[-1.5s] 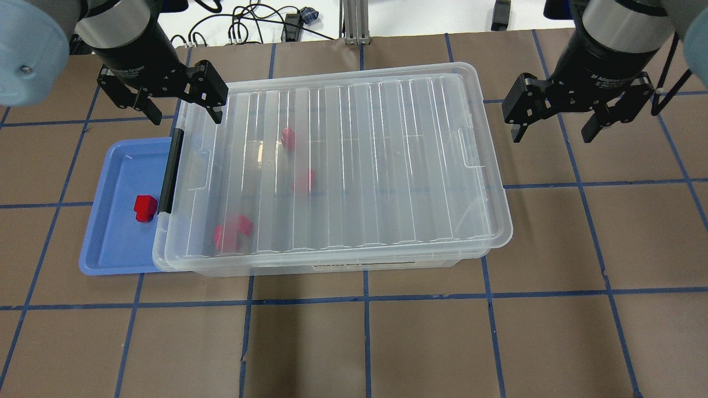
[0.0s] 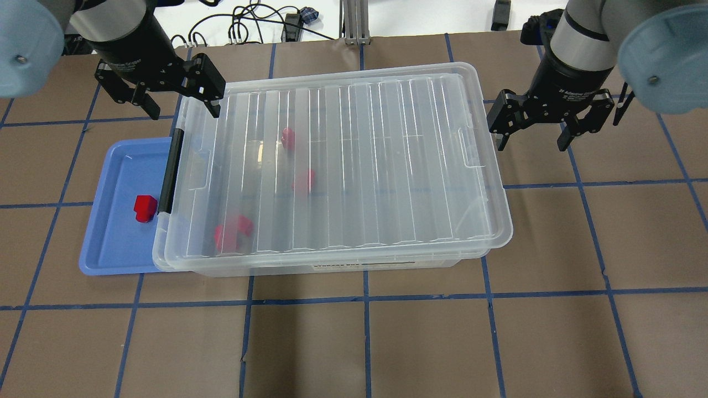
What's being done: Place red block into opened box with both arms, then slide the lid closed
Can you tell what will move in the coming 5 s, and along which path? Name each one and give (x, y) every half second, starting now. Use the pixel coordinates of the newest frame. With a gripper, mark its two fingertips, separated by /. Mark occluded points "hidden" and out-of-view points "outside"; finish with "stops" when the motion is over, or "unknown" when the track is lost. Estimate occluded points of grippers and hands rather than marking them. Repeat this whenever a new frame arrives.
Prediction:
red block: (145, 208) (145, 208) (145, 208) (145, 208) (145, 208) (145, 208) (145, 208) (145, 208) (142, 203) (134, 176) (125, 135)
clear plastic lid: (333, 164) (333, 164) (333, 164) (333, 164) (336, 163) (357, 162) (373, 161) (391, 160) (405, 159) (422, 158) (443, 159)
robot's left gripper: (160, 116)/(215, 113) (145, 127)/(200, 123) (94, 137)/(145, 127) (79, 155)/(122, 146) (88, 173)/(126, 168) (104, 193)/(140, 190) (117, 200)/(152, 198) (127, 208)/(155, 206) (136, 205)/(151, 204) (125, 179)/(138, 179) (110, 134)/(126, 133)
robot's right gripper: (501, 146)/(557, 146) (489, 133)/(540, 134) (484, 143)/(531, 143) (482, 148)/(530, 148) (484, 148)/(530, 148) (502, 145)/(549, 144) (516, 143)/(564, 141) (538, 141)/(587, 138) (547, 137)/(596, 134) (564, 137)/(613, 133) (587, 139)/(637, 133)

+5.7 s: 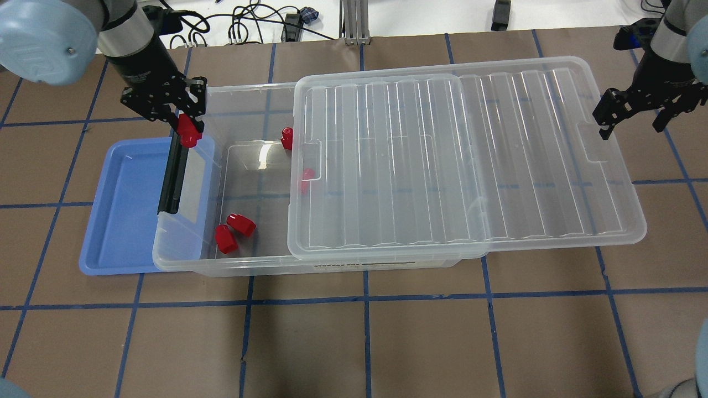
red block: (187, 132) (219, 149) (240, 170) (251, 183) (254, 186) (259, 189) stops
robot's left gripper: (183, 132)/(200, 129) (215, 149)/(232, 146) (236, 171)/(251, 169) (246, 184)/(261, 182) (250, 185)/(265, 184) (244, 182)/(266, 180) (225, 164)/(265, 160) (192, 130)/(242, 125) (164, 108)/(221, 103) (157, 104)/(216, 99) (157, 105)/(216, 100)
robot's right gripper: (605, 135)/(655, 128) (606, 135)/(656, 127) (616, 120)/(670, 113) (631, 104)/(691, 99) (630, 108)/(689, 103) (627, 113)/(685, 109) (625, 115)/(682, 110) (623, 114)/(680, 110) (621, 116)/(674, 112) (620, 133)/(671, 132) (614, 136)/(666, 136)

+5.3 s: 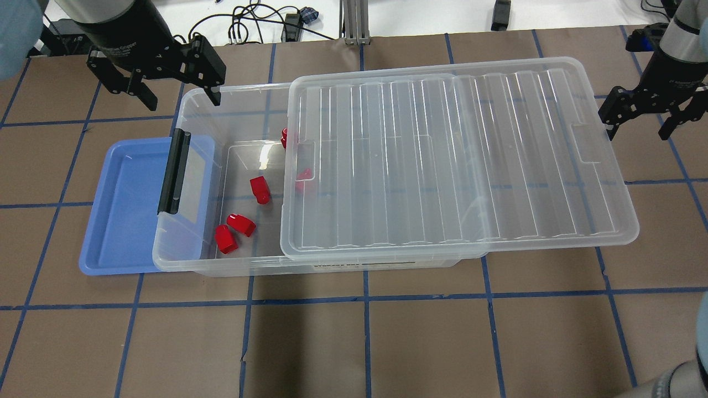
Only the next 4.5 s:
clear plastic lid: (450, 159) (427, 158) (393, 160) (362, 162) (346, 163) (341, 163) (336, 163) stops
robot's right gripper: (609, 137)/(660, 136) (590, 134)/(640, 134) (552, 132)/(601, 134) (520, 132)/(569, 136) (506, 134)/(555, 138) (500, 134)/(547, 139) (498, 135)/(545, 139) (497, 125)/(546, 129) (508, 103)/(562, 106) (496, 114)/(555, 115)

